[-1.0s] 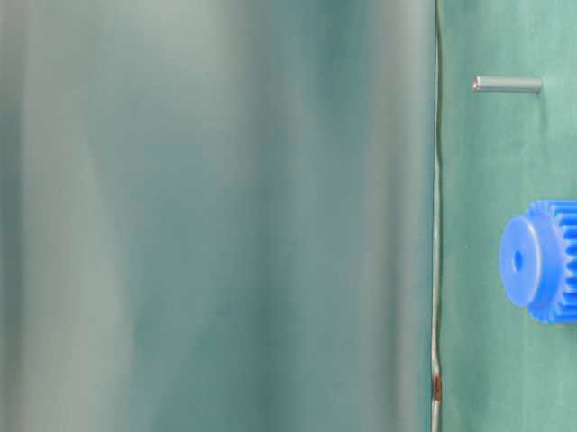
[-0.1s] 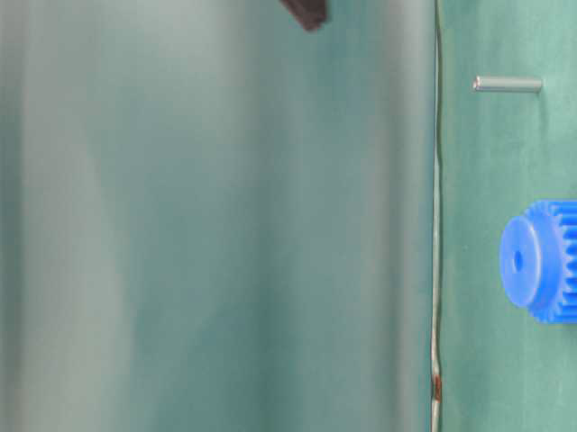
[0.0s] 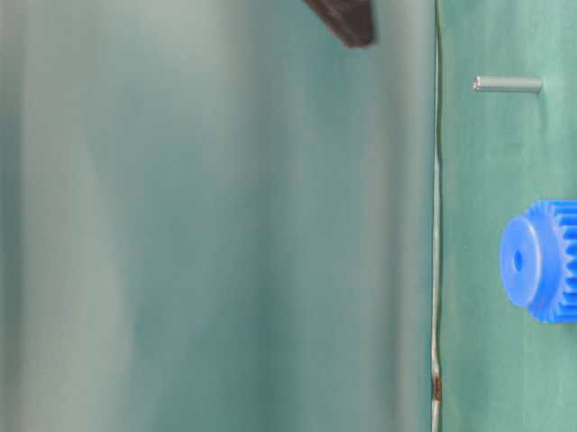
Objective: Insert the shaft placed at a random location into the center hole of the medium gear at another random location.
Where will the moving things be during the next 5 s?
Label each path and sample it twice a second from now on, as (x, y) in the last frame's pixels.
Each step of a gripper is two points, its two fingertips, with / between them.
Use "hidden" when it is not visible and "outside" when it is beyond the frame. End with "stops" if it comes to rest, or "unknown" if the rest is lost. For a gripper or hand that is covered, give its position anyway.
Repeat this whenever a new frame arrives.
silver metal shaft: (508, 84) (508, 84) (508, 84) (507, 84) (475, 83) (420, 83) (414, 120) (422, 168) (428, 214) (434, 258) (453, 262)
black robot gripper: (365, 46)/(352, 46) (448, 86)/(426, 78) (493, 105)/(468, 94) (484, 103)/(472, 95) (449, 101)/(443, 95) (393, 99)/(388, 94) (385, 137)/(380, 131) (391, 185)/(386, 178) (395, 233)/(391, 225) (399, 279)/(394, 269) (420, 283)/(413, 273)

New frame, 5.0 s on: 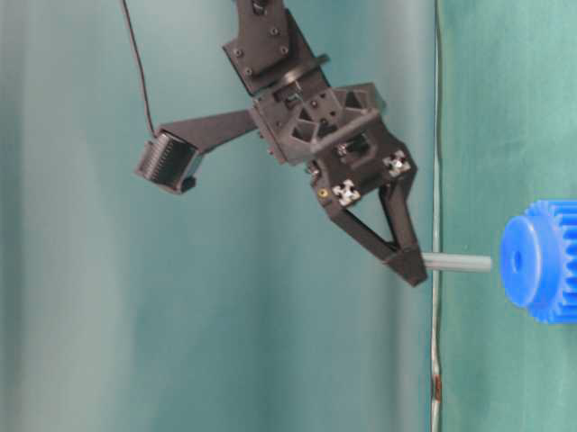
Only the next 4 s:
silver metal shaft: (453, 262) (502, 259) (531, 260) (544, 260) stops
black robot gripper: (420, 283)/(414, 274) (470, 282)/(462, 272) (498, 282)/(490, 272) (511, 283)/(502, 271) (511, 290)/(497, 268) (511, 296)/(493, 265) (494, 298)/(473, 260) (409, 280)/(396, 247) (371, 210)/(362, 187)

